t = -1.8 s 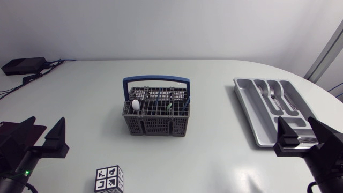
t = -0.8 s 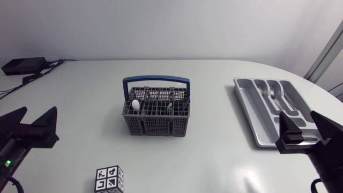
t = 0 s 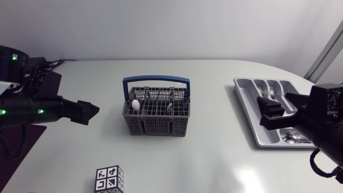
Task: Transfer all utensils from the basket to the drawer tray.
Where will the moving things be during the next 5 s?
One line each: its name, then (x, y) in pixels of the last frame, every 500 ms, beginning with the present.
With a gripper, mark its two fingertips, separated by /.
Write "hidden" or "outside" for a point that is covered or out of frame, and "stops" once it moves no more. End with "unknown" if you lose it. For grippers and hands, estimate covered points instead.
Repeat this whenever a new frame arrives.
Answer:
white plastic spoon: (137, 113) (137, 113) (137, 113) (137, 113) (137, 113) (137, 113) (137, 111) (135, 100) (137, 96) (154, 121) (172, 145)
robot's left gripper: (77, 104)/(100, 110) (108, 99)/(126, 104) (124, 97)/(140, 102) (130, 99)/(139, 102) (135, 103)/(141, 105) (137, 104)/(140, 105) (139, 104)/(139, 105) (138, 96)/(138, 96) (128, 69)/(128, 69) (162, 128)/(163, 128) (176, 159)/(176, 160)
robot's right gripper: (255, 99)/(286, 96) (227, 107)/(252, 99) (206, 118)/(226, 106) (195, 123)/(215, 110) (194, 123)/(214, 109) (194, 122)/(214, 109) (194, 124)/(213, 111) (195, 124)/(215, 110) (199, 120)/(220, 104) (199, 143)/(213, 116) (187, 180)/(191, 143)

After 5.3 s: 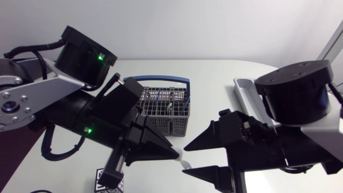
white plastic spoon: (182, 159) (182, 159) (183, 164) (223, 141) (266, 129) (299, 132) (313, 131) (306, 141) stops
robot's left gripper: (178, 158)/(178, 158) (179, 157)/(179, 157) (172, 107)/(177, 126) (148, 74)/(162, 90) (149, 88)/(163, 106) (147, 96)/(161, 114) (148, 99)/(162, 117) (147, 98)/(161, 117) (148, 89)/(163, 106) (147, 94)/(162, 111) (149, 93)/(162, 105)
robot's right gripper: (182, 174)/(184, 151) (178, 166)/(179, 160) (179, 171)/(179, 170) (220, 142)/(220, 142) (266, 132)/(266, 132) (296, 136)/(296, 136) (312, 132)/(312, 132) (307, 147)/(311, 131) (274, 138)/(283, 119) (241, 136)/(251, 117) (232, 138)/(241, 121)

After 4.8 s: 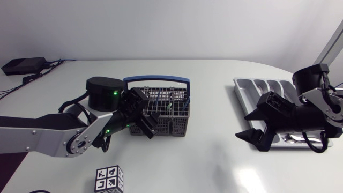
blue chopstick: (157, 106) (157, 106) (157, 106) (156, 100) (154, 88) (160, 82) (170, 92) (187, 95) (207, 93) (227, 91) (253, 104)
robot's left gripper: (149, 98)/(162, 113) (155, 87)/(166, 96) (161, 89)/(162, 90) (163, 83)/(163, 84) (159, 65)/(160, 65) (165, 50)/(165, 50) (179, 69)/(179, 69) (181, 68)/(181, 68) (178, 62)/(184, 62) (155, 31)/(165, 28) (176, 76)/(188, 83)
robot's right gripper: (234, 137)/(244, 120) (230, 139)/(240, 122) (228, 138)/(237, 122) (226, 139)/(236, 122) (224, 138)/(234, 120) (213, 126)/(224, 105) (178, 113)/(187, 96) (170, 113)/(173, 108) (173, 116)/(173, 115) (222, 106)/(222, 105) (266, 114)/(266, 114)

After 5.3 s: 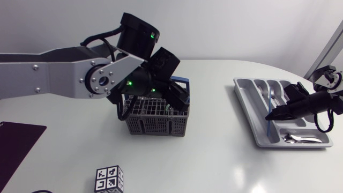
blue chopstick: (270, 112) (263, 117) (257, 122) stops
blue chopstick: (183, 111) (183, 111) (183, 111) (183, 111) (183, 104) (187, 95) (192, 85) (195, 95) (200, 102) (227, 108) (261, 113)
robot's left gripper: (180, 86)/(191, 96) (180, 97)/(189, 108) (185, 99)/(193, 108) (189, 102)/(190, 103) (189, 94)/(190, 95) (193, 64)/(194, 65) (193, 63)/(193, 63) (197, 74)/(197, 75) (195, 74)/(198, 74) (165, 48)/(177, 49) (162, 74)/(175, 83)
robot's right gripper: (265, 120)/(266, 120) (254, 121)/(265, 120) (242, 120)/(256, 116) (239, 121)/(252, 116) (236, 119)/(250, 113) (235, 119)/(249, 112) (208, 118)/(219, 103) (191, 109)/(198, 99) (192, 107)/(193, 106) (227, 109)/(227, 108) (263, 115)/(263, 115)

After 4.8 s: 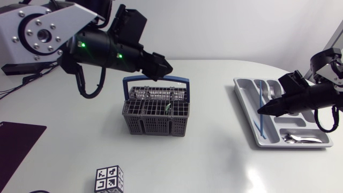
blue chopstick: (261, 108) (261, 120) (260, 124) stops
green plastic spoon: (167, 114) hidden (167, 114) (167, 114) hidden hidden (163, 108) (169, 107) (178, 107) (186, 106) (189, 106)
robot's left gripper: (161, 63)/(174, 69) (163, 86)/(175, 97) (165, 93)/(175, 105) (165, 96)/(174, 109) (165, 100)/(170, 108) (166, 104)/(167, 105) (164, 95)/(164, 95) (163, 84)/(164, 84) (164, 75)/(165, 75) (181, 94)/(182, 95) (184, 99)/(184, 99)
robot's right gripper: (257, 113)/(257, 113) (263, 118)/(266, 117) (255, 118)/(270, 116) (254, 119)/(270, 117) (254, 120)/(270, 117) (254, 120)/(271, 117) (255, 119)/(271, 116) (258, 113)/(275, 109) (244, 105)/(261, 94) (207, 116)/(222, 95) (185, 123)/(199, 103)

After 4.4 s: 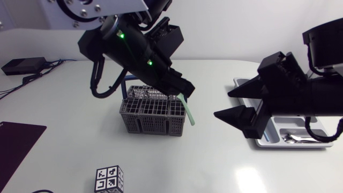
green plastic spoon: (185, 106) (188, 106) (191, 106) (193, 107) (200, 111) (257, 120) (280, 127) (303, 133) (304, 137) (299, 138) (300, 138)
robot's left gripper: (179, 92)/(179, 93) (183, 99)/(184, 99) (185, 100)/(186, 100) (183, 99)/(190, 101) (164, 81)/(179, 81) (132, 54)/(148, 52) (108, 68)/(122, 67) (95, 73)/(109, 72) (87, 79)/(102, 79) (83, 94)/(97, 96) (98, 102)/(111, 105)
robot's right gripper: (213, 117)/(229, 96) (186, 122)/(201, 102) (187, 113)/(193, 105) (189, 111)/(190, 109) (196, 115)/(196, 114) (247, 121)/(248, 120) (286, 138)/(287, 137) (304, 140)/(304, 139) (303, 143)/(302, 135) (290, 124)/(293, 107) (221, 123)/(229, 107)

